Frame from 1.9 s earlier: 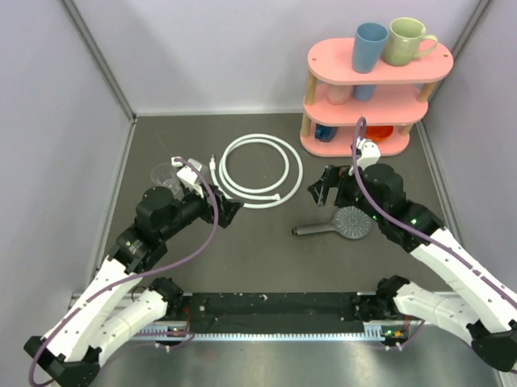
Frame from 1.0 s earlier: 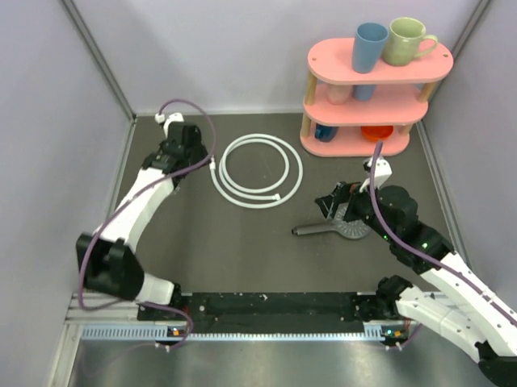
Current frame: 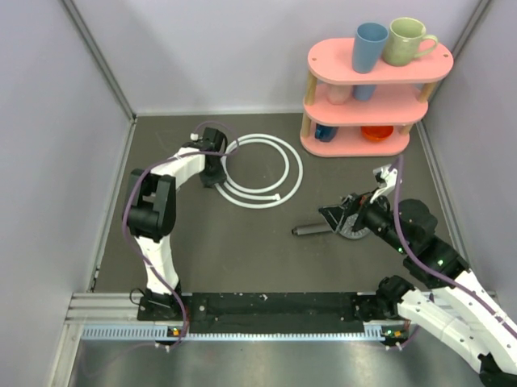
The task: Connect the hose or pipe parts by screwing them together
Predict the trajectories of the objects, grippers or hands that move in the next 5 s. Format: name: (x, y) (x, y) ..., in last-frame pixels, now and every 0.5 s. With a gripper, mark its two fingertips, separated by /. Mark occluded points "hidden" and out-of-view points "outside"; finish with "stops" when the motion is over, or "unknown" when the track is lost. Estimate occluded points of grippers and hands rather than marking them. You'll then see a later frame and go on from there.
white coiled hose: (257, 172) (262, 176) (270, 181) (274, 184) stops
robot's left gripper: (212, 186)/(219, 183) (225, 199)/(228, 197) (238, 214)/(255, 207) (210, 182)/(225, 176) (219, 190)/(231, 186) (221, 198)/(239, 193) (289, 197)/(302, 207) (309, 221)/(319, 234) (311, 225)/(319, 238) (312, 227)/(317, 237) (311, 233)/(314, 240)
robot's right gripper: (319, 207)/(341, 199) (318, 209)/(341, 201) (318, 210)/(341, 203) (317, 211)/(341, 205) (316, 212)/(339, 207) (314, 215)/(337, 215) (324, 216)/(347, 213) (342, 216)/(364, 211) (352, 213)/(374, 209) stops

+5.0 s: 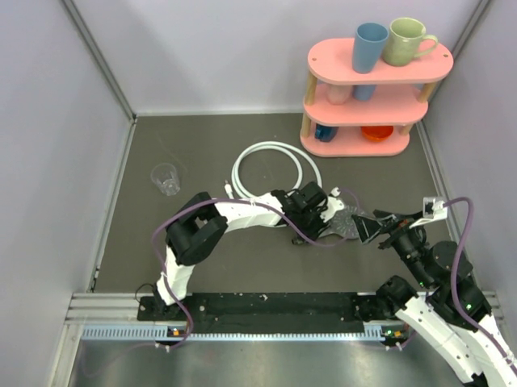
grey shower head: (331, 226) (325, 229) (306, 234) (298, 237) (299, 239) (298, 237) (297, 230) (281, 229) (277, 231) (269, 227) (231, 192)
robot's left gripper: (310, 233)/(314, 240) (306, 231)/(311, 237) (283, 247)/(288, 252) (280, 258)/(287, 261) (283, 261)/(289, 264) (284, 261)/(290, 264) (272, 234)/(287, 239) (261, 216)/(273, 221) (276, 222)/(279, 226) (275, 225)/(277, 226) (225, 181)/(230, 180)
robot's right gripper: (352, 212)/(374, 210) (352, 211)/(373, 210) (340, 215)/(361, 217) (323, 234)/(339, 242) (314, 233)/(328, 240) (306, 230)/(308, 230) (304, 222)/(306, 221) (289, 218)/(290, 216) (286, 219)/(286, 217) (281, 219)/(281, 218) (278, 197)/(289, 188)

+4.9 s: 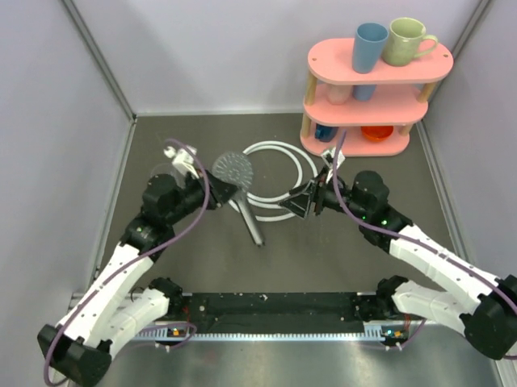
white coiled hose: (270, 181) (270, 181) (270, 181) (274, 187) (278, 190) (279, 190) stops
grey shower head: (237, 191) (185, 196) (177, 204) (177, 204) (177, 204) (177, 204) (177, 204) (177, 204) (182, 203) (194, 192) (206, 182)
robot's left gripper: (236, 187)/(240, 186) (175, 194)/(182, 193) (166, 203)/(173, 202) (166, 203)/(173, 202) (166, 203)/(173, 202) (166, 204)/(173, 203) (166, 204)/(173, 202) (165, 204)/(172, 202) (172, 204)/(179, 202) (187, 189)/(192, 187) (207, 177)/(209, 175)
robot's right gripper: (279, 201)/(289, 192) (244, 197)/(259, 191) (238, 213)/(251, 208) (265, 234)/(277, 229) (273, 236)/(286, 229) (240, 232)/(250, 220) (235, 230)/(243, 220) (233, 225)/(236, 221) (241, 224)/(244, 221) (260, 223)/(262, 219) (273, 223)/(275, 219)

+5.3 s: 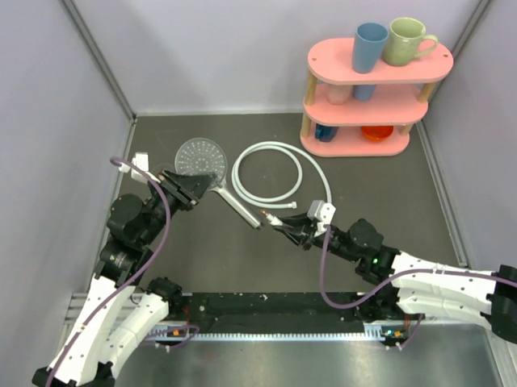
grey shower head: (213, 176) (210, 170) (210, 168) (211, 169) (211, 173) (207, 181) (202, 189) (201, 187) (194, 176) stops
robot's left gripper: (210, 175)/(212, 173) (207, 170)/(210, 167) (204, 166)/(208, 163) (208, 171)/(212, 168) (207, 173)/(211, 170) (204, 184)/(208, 181) (196, 188)/(201, 186) (197, 189)/(202, 187) (182, 173)/(186, 171) (189, 175)/(192, 173) (190, 179)/(194, 177)
robot's right gripper: (274, 224)/(276, 220) (274, 225)/(276, 221) (273, 226)/(275, 222) (270, 224)/(272, 220) (266, 222)/(268, 218) (262, 220)/(264, 216) (260, 219)/(262, 215) (262, 218)/(264, 214) (261, 220)/(262, 216) (250, 222)/(252, 218) (250, 222)/(253, 218)

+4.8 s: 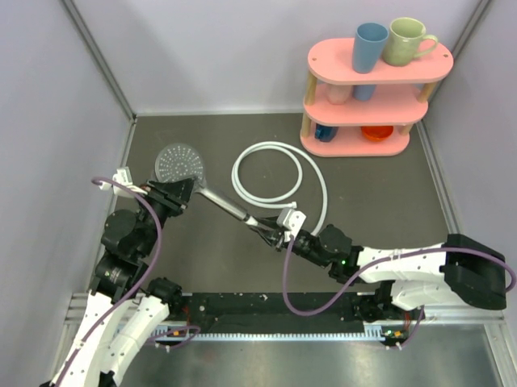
grey shower head: (195, 176) (196, 177) (198, 178) (202, 179) (209, 179) (214, 178) (218, 184) (222, 190) stops
robot's left gripper: (190, 178)/(194, 176) (190, 179)/(194, 177) (193, 179)/(197, 177) (196, 182)/(199, 180) (208, 178)/(211, 177) (215, 177)/(217, 178) (221, 181)/(222, 183) (225, 185)/(226, 189) (226, 187)/(227, 191) (226, 186)/(227, 190) (228, 184)/(229, 187)
robot's right gripper: (249, 223)/(252, 218) (249, 223)/(251, 219) (248, 222)/(250, 218) (248, 222)/(250, 218) (255, 221)/(257, 217) (259, 223)/(260, 220) (259, 232)/(260, 229) (260, 239)/(260, 236) stops

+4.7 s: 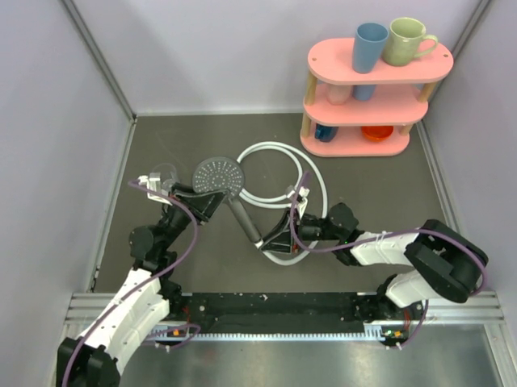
grey shower head: (225, 191) (227, 192) (229, 194) (227, 199) (217, 205) (209, 209) (207, 210) (205, 203) (203, 197) (205, 192) (208, 194)
robot's left gripper: (227, 186)/(229, 189) (227, 184)/(228, 187) (222, 183)/(223, 184) (227, 200)/(229, 198) (209, 207)/(212, 203) (202, 211)/(205, 206) (198, 212)/(202, 207) (198, 212)/(201, 207) (199, 202)/(201, 199) (204, 195)/(206, 194) (207, 194)/(209, 193)
robot's right gripper: (259, 244)/(258, 242) (260, 242)/(260, 240) (261, 237)/(261, 235) (265, 212)/(267, 208) (261, 228)/(277, 203) (257, 252)/(266, 227) (251, 254)/(256, 234) (249, 239)/(249, 237) (250, 227)/(251, 225) (253, 227)/(254, 224) (252, 235)/(253, 230)

